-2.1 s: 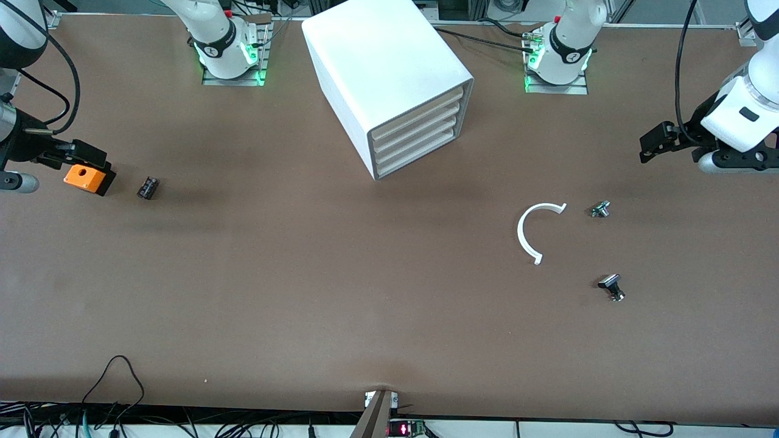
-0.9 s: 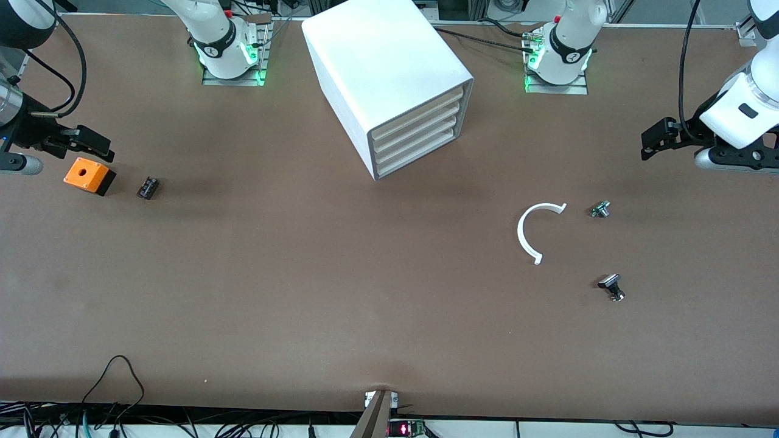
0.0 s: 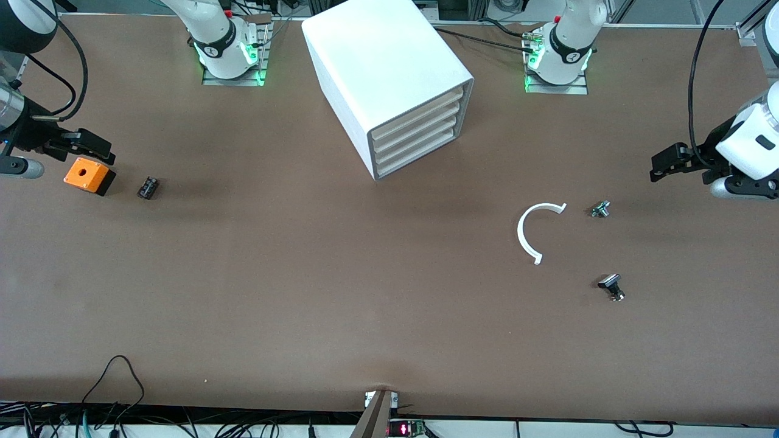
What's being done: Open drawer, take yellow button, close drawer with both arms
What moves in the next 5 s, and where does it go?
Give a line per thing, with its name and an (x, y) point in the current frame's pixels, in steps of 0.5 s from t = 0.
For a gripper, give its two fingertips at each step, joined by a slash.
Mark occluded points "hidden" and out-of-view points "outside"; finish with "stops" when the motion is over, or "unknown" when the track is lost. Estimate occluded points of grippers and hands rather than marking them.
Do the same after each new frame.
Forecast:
white top drawer: (391, 68) (391, 68) (391, 68) (391, 68) (391, 68) (391, 68) (391, 68) (391, 68) (391, 68) (398, 80) (427, 123)
robot's left gripper: (653, 177)/(702, 179) (652, 178)/(700, 180) (623, 178)/(668, 173) (552, 163)/(593, 165) (502, 147)/(534, 154) (457, 125)/(480, 133) (438, 103)/(454, 115) (435, 94)/(446, 104) (433, 94)/(440, 100) (438, 104)/(440, 106) (475, 148)/(478, 150)
robot's right gripper: (67, 157)/(111, 161) (71, 161)/(114, 165) (80, 166)/(123, 168) (100, 169)/(145, 168) (170, 156)/(215, 144) (178, 168)/(219, 143) (199, 182)/(224, 146) (221, 197)/(232, 156) (229, 197)/(237, 156) (238, 196)/(245, 155) (244, 219)/(255, 178)

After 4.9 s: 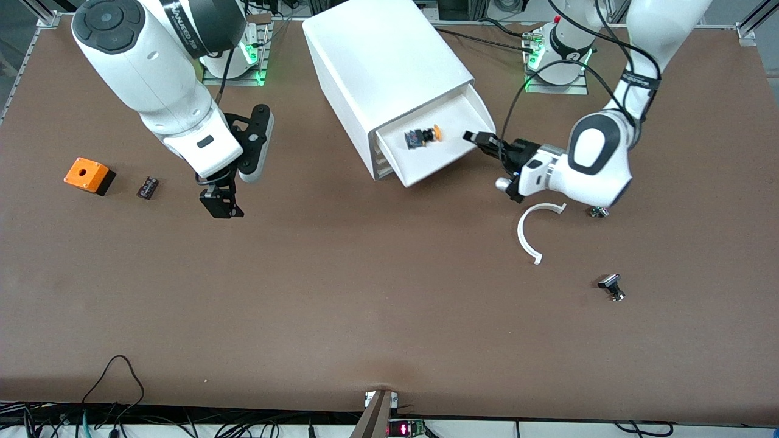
white top drawer: (422, 116) (440, 144) (443, 151) stops
yellow push button with black body: (422, 136) (442, 166) (444, 174) (444, 174) (444, 174) (444, 174) (444, 174) (444, 174) (447, 171) (451, 167) (426, 183)
robot's left gripper: (465, 137)/(467, 139) (485, 164)/(489, 167) (506, 194)/(526, 206) (570, 197)/(600, 214) (656, 146)/(697, 164) (658, 144)/(706, 153) (649, 149)/(698, 153) (638, 151)/(687, 155) stops
robot's right gripper: (238, 215)/(249, 174) (292, 202)/(299, 162) (364, 176)/(363, 137) (400, 179)/(395, 140) (426, 165)/(422, 130) (434, 174)/(431, 140) (434, 187)/(432, 153) (433, 189)/(430, 156) (436, 183)/(434, 160) (438, 178)/(437, 163) (435, 161)/(436, 146)

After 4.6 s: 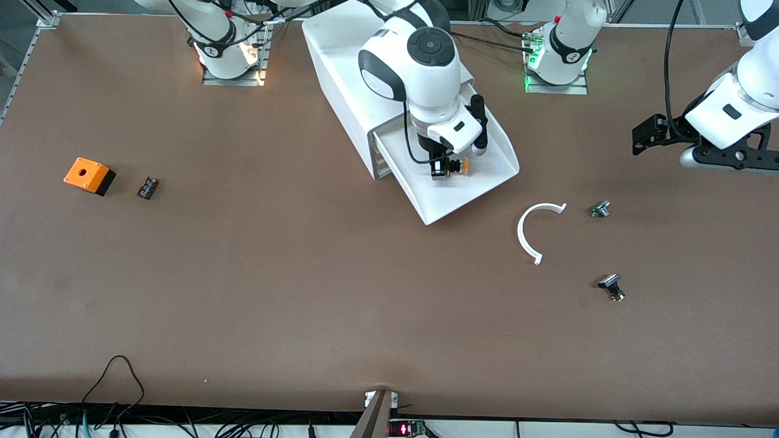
white top drawer: (444, 151) (444, 151) (444, 151) (444, 151) (444, 151) (444, 151) (444, 151) (444, 151) (442, 148) (431, 133) (416, 108)
yellow push button with black body: (452, 167) (419, 187) (387, 207) (345, 223) (301, 231) (259, 231) (213, 223) (192, 219) (182, 218) stops
robot's left gripper: (636, 151)/(684, 155) (636, 151)/(685, 155) (636, 151)/(684, 155) (632, 154)/(680, 158) (625, 159)/(671, 164) (617, 160)/(662, 164) (565, 177)/(607, 176) (512, 203)/(548, 195) (482, 200)/(516, 191) (466, 187)/(496, 175) (447, 162)/(478, 150)
robot's right gripper: (439, 176)/(438, 162) (427, 164)/(429, 148) (367, 212)/(375, 196) (319, 227)/(332, 213) (295, 223)/(309, 210) (222, 234)/(238, 227) (201, 211)/(216, 207) (179, 211)/(193, 206) (163, 214)/(186, 204) (159, 228)/(191, 212) (190, 232)/(223, 221)

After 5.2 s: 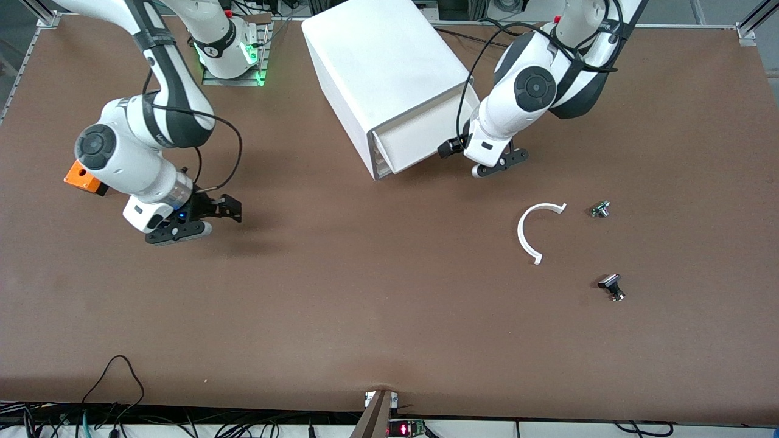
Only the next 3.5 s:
white top drawer: (411, 100) (405, 89) (398, 79) (391, 68) stops
robot's left gripper: (445, 154)/(475, 143) (429, 133)/(460, 122) (423, 122)/(454, 112) (469, 159)/(500, 151) (551, 177)/(589, 175) (626, 156)/(672, 153) (631, 160)/(678, 157) (651, 167)/(699, 163)
robot's right gripper: (203, 226)/(237, 219) (192, 210)/(229, 213) (139, 220)/(180, 224) (68, 197)/(115, 200) (58, 177)/(108, 178) (56, 177)/(105, 178) stops

